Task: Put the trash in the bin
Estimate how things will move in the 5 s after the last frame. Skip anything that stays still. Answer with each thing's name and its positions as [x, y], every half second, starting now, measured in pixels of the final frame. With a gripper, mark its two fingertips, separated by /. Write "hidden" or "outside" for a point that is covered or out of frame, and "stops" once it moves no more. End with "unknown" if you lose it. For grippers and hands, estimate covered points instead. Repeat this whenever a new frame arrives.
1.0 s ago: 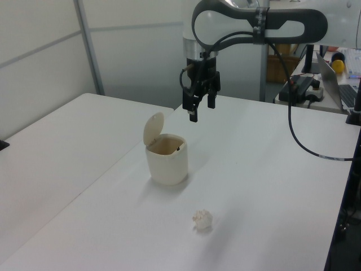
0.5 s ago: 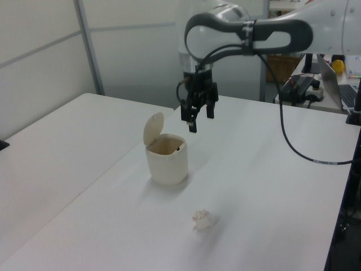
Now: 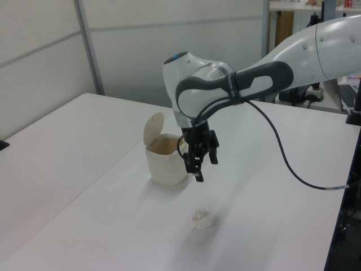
crumpled white paper ball: [202, 220] [202, 220] [202, 220] [203, 219] [191, 177] [184, 133] [175, 137] [171, 147] hidden hidden hidden
gripper: [213, 163]/[199, 179] [222, 182]/[212, 200] [213, 200]/[206, 220] [208, 211]/[203, 224] [194, 174]/[190, 180] [188, 130]/[184, 135] [180, 128]/[174, 134] [181, 129]/[168, 142] [205, 108]/[191, 122] [222, 99]/[208, 113] [222, 102]/[208, 116]

